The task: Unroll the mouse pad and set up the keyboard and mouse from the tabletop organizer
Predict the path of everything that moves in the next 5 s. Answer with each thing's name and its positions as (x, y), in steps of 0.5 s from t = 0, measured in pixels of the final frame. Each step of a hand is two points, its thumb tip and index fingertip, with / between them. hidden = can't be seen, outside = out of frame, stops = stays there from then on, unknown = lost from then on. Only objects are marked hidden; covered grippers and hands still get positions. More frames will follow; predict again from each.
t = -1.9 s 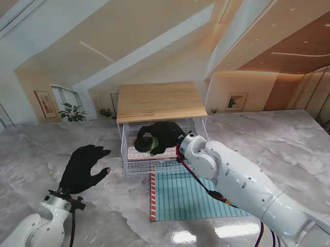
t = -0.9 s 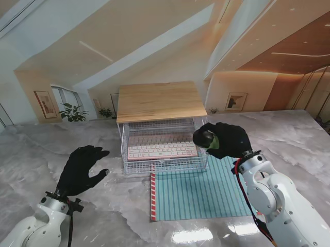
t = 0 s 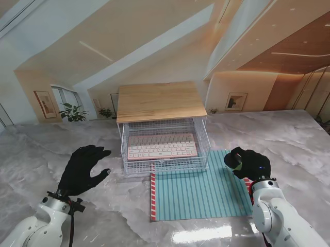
green and black mouse: (237, 165) (236, 172) (236, 174) (237, 175) (237, 175) (237, 175) (237, 175) hidden hidden (237, 175) (237, 175)
left hand: (110, 170)/(111, 152) (110, 170)/(111, 152) (111, 170)/(112, 152) (111, 170)/(112, 151) (112, 169)/(113, 151) (114, 169)/(115, 150) (116, 167)/(117, 149) (118, 164)/(117, 147) (123, 157)/(114, 143) (127, 151)/(115, 141) (127, 151)/(116, 141)
right hand: (234, 172)/(230, 153) (232, 179)/(230, 161) (231, 180)/(230, 162) (228, 174)/(230, 156) (221, 162)/(224, 141) (204, 147)/(205, 126) (171, 143)/(170, 129) (153, 142)/(153, 131) (149, 142)/(150, 132) (148, 142)/(150, 131) (148, 141)/(150, 129)

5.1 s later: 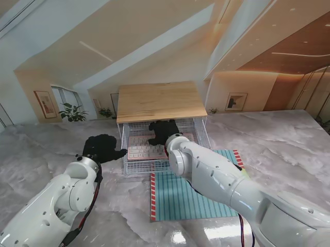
pink keyboard: (162, 147) (162, 147) (162, 147) (162, 147) (163, 149) (164, 153) (165, 155) (166, 157) stops
right hand: (148, 140)/(150, 129) (148, 140)/(151, 130) (147, 142)/(151, 131) (147, 143)/(152, 133) (148, 142)/(152, 134) (150, 141)/(154, 135) (150, 142)/(155, 136) (151, 142)/(156, 137) (151, 144)/(155, 137) (154, 147)/(157, 137) (157, 149)/(158, 138)

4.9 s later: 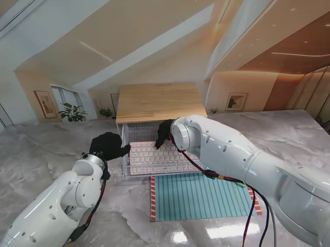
pink keyboard: (167, 156) (169, 158) (168, 158) (167, 159) (166, 158) (166, 154) (164, 150) (163, 145) (160, 139) (157, 134) (153, 127)
left hand: (130, 146)/(121, 141) (130, 146)/(121, 141) (130, 146)/(121, 141) (130, 146)/(121, 141) (130, 146)/(121, 141) (130, 146)/(121, 141) (130, 145)/(120, 140) (128, 145)/(117, 141) (119, 146)/(108, 146) (111, 151)/(100, 150) (107, 152)/(96, 151)
right hand: (156, 148)/(158, 138) (161, 151)/(159, 139) (164, 153)/(157, 140) (167, 154)/(157, 141) (167, 154)/(158, 140) (165, 151)/(157, 137) (164, 147)/(156, 133) (163, 143)/(155, 129) (160, 138)/(153, 125) (157, 132)/(151, 119) (154, 124)/(150, 111)

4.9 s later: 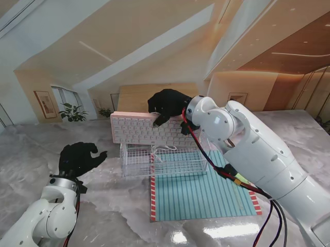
pink keyboard: (154, 129) (151, 120) (149, 118) (144, 127) (136, 143) (129, 161) (127, 179) (124, 190) (121, 196) (120, 203) (122, 209)
left hand: (107, 152)/(96, 151) (107, 152)/(96, 151) (104, 152)/(93, 151) (96, 152)/(86, 150) (85, 154)/(75, 149) (76, 155)/(65, 146) (72, 155)/(62, 145) stops
right hand: (154, 126)/(150, 113) (152, 116)/(149, 104) (151, 115)/(149, 101) (148, 122)/(144, 108) (140, 138)/(136, 125) (132, 155)/(127, 142) (129, 171)/(123, 159) (125, 181)/(119, 170) (121, 186)/(115, 176) (118, 192)/(114, 182) (118, 199)/(115, 188)

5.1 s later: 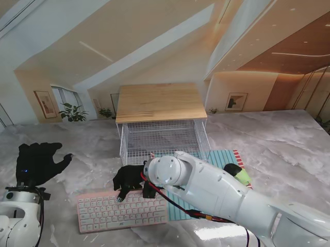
left hand: (72, 155)/(62, 145) (73, 155)/(63, 145) (73, 154)/(63, 145) (74, 154)/(65, 144) (75, 153)/(66, 144) (76, 153)/(67, 144) (83, 155)/(74, 145) (88, 155)/(79, 146) (90, 156)/(81, 146) stops
right hand: (119, 200)/(115, 189) (117, 198)/(114, 190) (116, 197)/(113, 190) (116, 196)/(115, 189) (116, 199)/(113, 190) (114, 198)/(109, 187) (127, 192)/(123, 185) (148, 189)/(149, 186) (156, 188)/(158, 186) (161, 186)/(161, 184) (161, 184)/(160, 182)

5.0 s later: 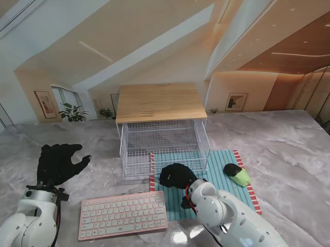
white wire drawer: (164, 147) (163, 143) (162, 141) (162, 139) (162, 137) (162, 135) (162, 133) (162, 130) (161, 128) stops
right hand: (161, 184)/(160, 182) (162, 178)/(159, 175) (160, 175)/(157, 171) (160, 171)/(158, 168) (160, 168)/(157, 165) (159, 165)/(157, 162) (159, 161)/(157, 158) (158, 155)/(156, 153) (158, 151)/(156, 149) (159, 149)/(157, 147) (158, 148)/(156, 146)

